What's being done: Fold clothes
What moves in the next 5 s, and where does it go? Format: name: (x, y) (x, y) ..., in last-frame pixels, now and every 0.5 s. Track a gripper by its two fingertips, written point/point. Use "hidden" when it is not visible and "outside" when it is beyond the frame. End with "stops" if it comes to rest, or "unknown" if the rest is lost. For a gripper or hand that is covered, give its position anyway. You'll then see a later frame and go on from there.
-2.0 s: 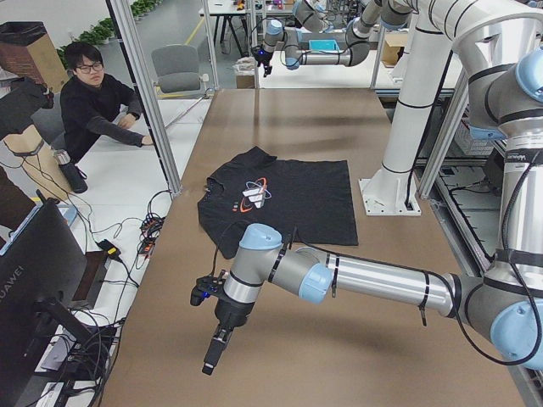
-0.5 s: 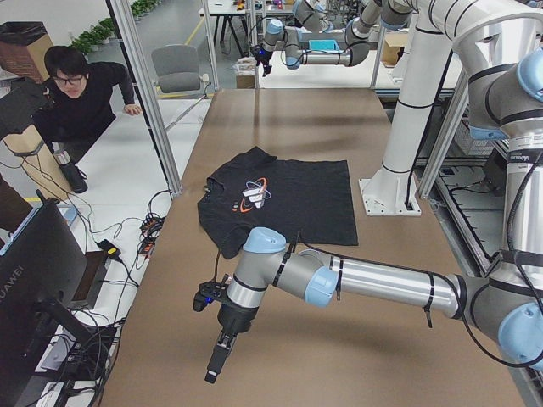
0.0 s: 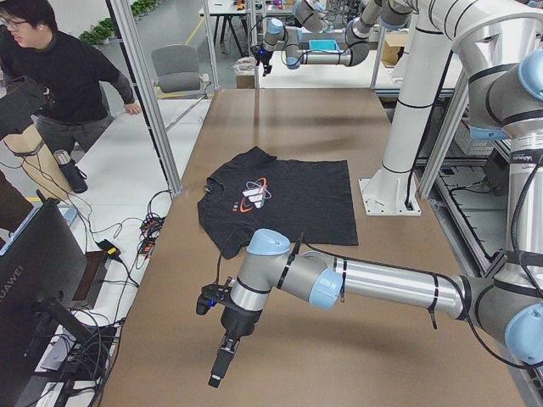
left gripper: (213, 387)/(215, 383) (220, 395)/(222, 391) (227, 399)/(228, 396) (227, 374)/(229, 370) (227, 348)/(229, 344) (223, 321)/(226, 318) (216, 293)/(219, 290) (210, 266)/(211, 262) (210, 248)/(211, 245) (214, 237)/(215, 234) (213, 235)/(214, 232)
right gripper: (264, 77)/(266, 77) (264, 77)/(266, 77) (264, 77)/(266, 77) (263, 79)/(265, 79) (262, 81)/(264, 81) (260, 88)/(262, 88) (257, 101)/(259, 101) (253, 114)/(256, 114) (251, 126)/(254, 127) (250, 139)/(253, 139) (250, 143)/(253, 144)

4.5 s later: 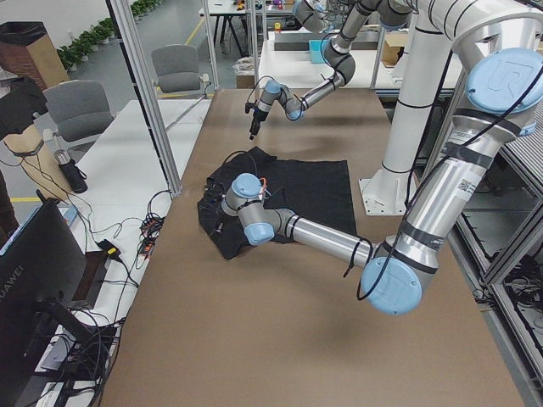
right gripper: (249, 139)/(253, 140) (250, 144)/(253, 144) (250, 148)/(253, 149) (251, 151)/(254, 152) (253, 151)/(256, 152) (255, 151)/(258, 152) (256, 149)/(258, 150) (257, 147)/(258, 148) (251, 149)/(253, 150) (251, 153)/(253, 154) (250, 157)/(252, 158)

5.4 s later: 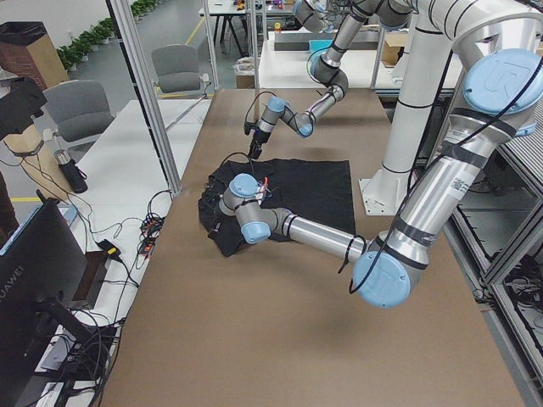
left gripper: (211, 238)/(213, 235) (218, 241)/(218, 237) (224, 244)/(222, 239) (223, 255)/(221, 249) (222, 260)/(220, 255) (223, 261)/(220, 257) (224, 261)/(221, 257) (226, 259)/(224, 256) (229, 247)/(228, 244) (233, 228)/(232, 225) (237, 212)/(236, 209)

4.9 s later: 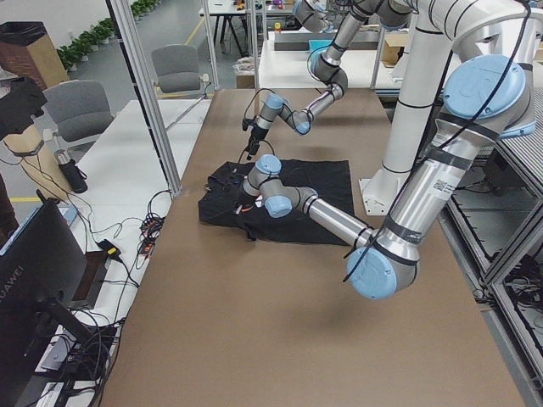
left gripper: (237, 214)/(235, 211) (239, 206)/(237, 203) (241, 198)/(239, 196) (242, 192)/(240, 189) (239, 192)/(235, 188) (227, 202)/(222, 199) (213, 214)/(208, 210) (205, 217)/(201, 213) (206, 217)/(203, 214) (207, 218)/(204, 215) (203, 220)/(200, 217)

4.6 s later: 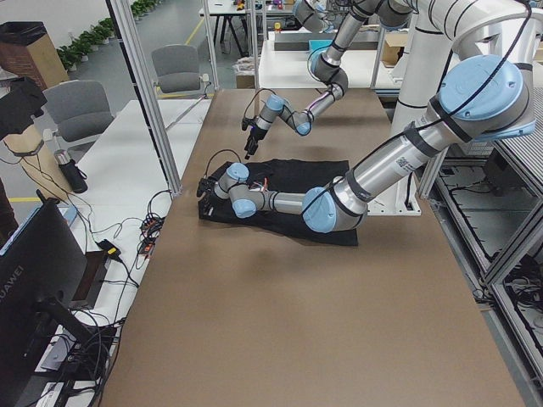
black printed T-shirt: (283, 198) (279, 199) (275, 201) stops
left gripper: (207, 218)/(204, 215) (201, 221)/(199, 218) (196, 224)/(193, 221) (193, 222)/(190, 219) (192, 218)/(188, 214) (216, 228)/(211, 224) (241, 238)/(236, 234) (253, 230)/(248, 227) (262, 230)/(256, 226) stops

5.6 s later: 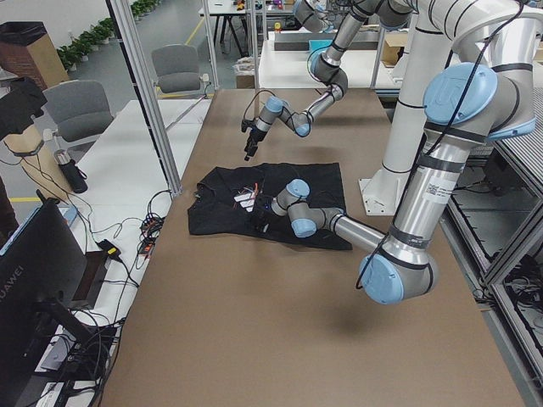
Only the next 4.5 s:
left gripper: (264, 232)/(258, 228) (260, 238)/(255, 234) (255, 244)/(252, 241) (253, 248)/(246, 246) (254, 246)/(244, 244) (260, 237)/(251, 235) (265, 228)/(257, 227) (275, 226)/(267, 224) (288, 230)/(282, 228) (304, 240)/(298, 239)
right gripper: (244, 160)/(248, 161) (245, 161)/(248, 161) (245, 161)/(248, 162) (245, 161)/(249, 162) (247, 161)/(251, 161) (252, 159)/(255, 160) (256, 158)/(260, 159) (274, 154)/(278, 154) (301, 149)/(304, 149) (320, 152)/(324, 152)

